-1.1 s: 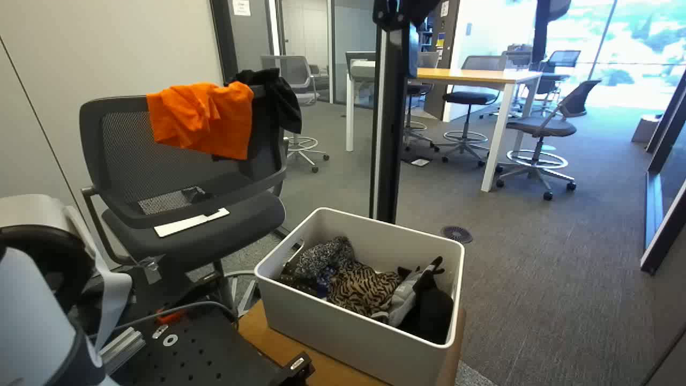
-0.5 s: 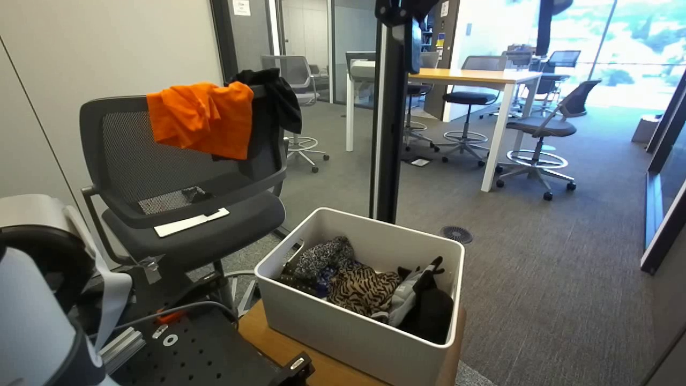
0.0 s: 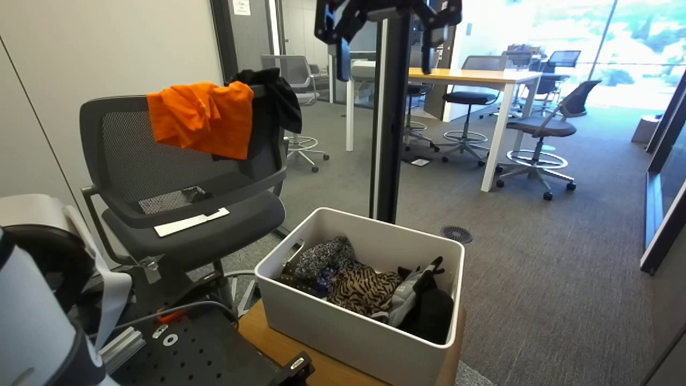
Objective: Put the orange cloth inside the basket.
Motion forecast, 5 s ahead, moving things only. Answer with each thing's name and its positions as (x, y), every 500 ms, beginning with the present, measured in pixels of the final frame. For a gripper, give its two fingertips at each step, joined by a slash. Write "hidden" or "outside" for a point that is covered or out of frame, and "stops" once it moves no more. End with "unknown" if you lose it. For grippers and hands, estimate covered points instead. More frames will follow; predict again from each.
orange cloth: (204, 118) (204, 118) (204, 118) (204, 118) (204, 118) (204, 117) (201, 117) (214, 115) (226, 112) (240, 107) (283, 76)
gripper: (426, 70)/(348, 79) (327, 74)/(271, 71) (282, 65)/(230, 63) (254, 67)/(206, 67) (234, 79)/(190, 82) (228, 81)/(186, 93) (224, 80)/(183, 92) (234, 87)/(200, 95) (238, 88)/(227, 90) (245, 85)/(240, 85) (294, 45)/(289, 46)

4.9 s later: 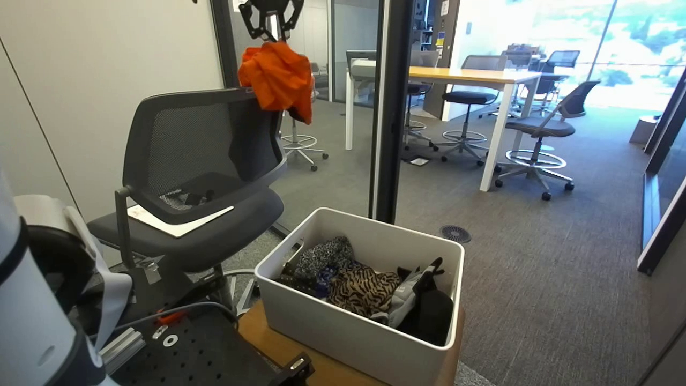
orange cloth: (278, 77) (318, 66) (334, 120) (345, 177) (348, 219) (345, 239) (343, 259) (346, 278) (347, 292) stops
gripper: (287, 52)/(282, 52) (329, 34)/(324, 35) (350, 95)/(344, 95) (357, 155)/(352, 154) (363, 202)/(357, 200) (358, 233)/(352, 232) (358, 237)/(350, 236) (375, 230)/(341, 225) (401, 188)/(351, 179) (370, 139)/(312, 131) (321, 149)/(263, 139)

